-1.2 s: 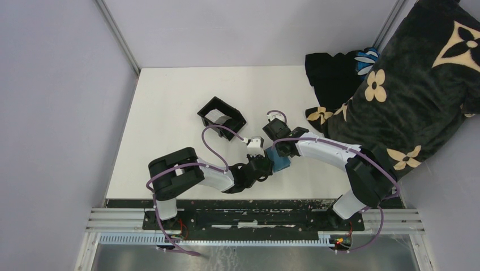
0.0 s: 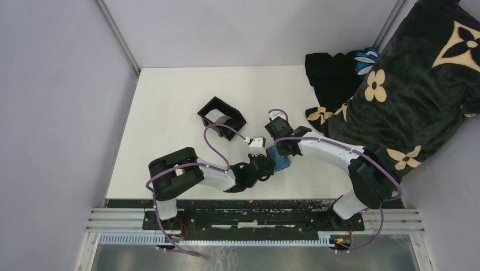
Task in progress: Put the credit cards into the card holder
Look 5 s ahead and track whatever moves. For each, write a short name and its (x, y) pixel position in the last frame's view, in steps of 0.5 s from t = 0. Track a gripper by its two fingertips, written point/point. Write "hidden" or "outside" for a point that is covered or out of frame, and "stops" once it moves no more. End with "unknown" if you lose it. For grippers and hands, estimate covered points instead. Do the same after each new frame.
robot's left gripper: (271, 162)/(274, 162) (272, 162)/(275, 162) (272, 161)/(275, 162) (272, 161)/(274, 161) (271, 161)/(274, 161) (271, 160)/(273, 160) (270, 160)/(271, 160) (269, 161)/(270, 161) (267, 162)/(269, 162) (261, 158)/(264, 158) (233, 145)/(249, 143)
robot's right gripper: (287, 150)/(287, 150) (284, 151)/(284, 151) (281, 152)/(281, 152) (280, 154)/(280, 154) (279, 153)/(279, 153) (278, 153)/(278, 153) (276, 153)/(276, 153) (277, 152)/(277, 152) (275, 149)/(276, 148) (269, 148)/(276, 146) (286, 131)/(309, 128)

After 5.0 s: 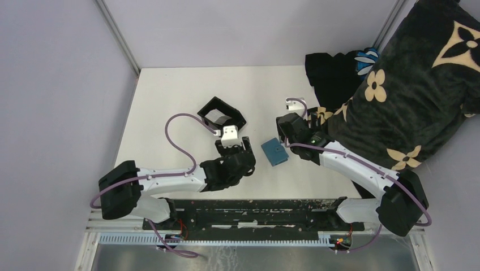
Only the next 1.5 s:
robot's left gripper: (232, 145)/(248, 143) (197, 143)/(218, 136) (182, 147)/(202, 138) (194, 140)/(215, 139)
robot's right gripper: (287, 131)/(309, 128) (299, 138)/(322, 137) stops

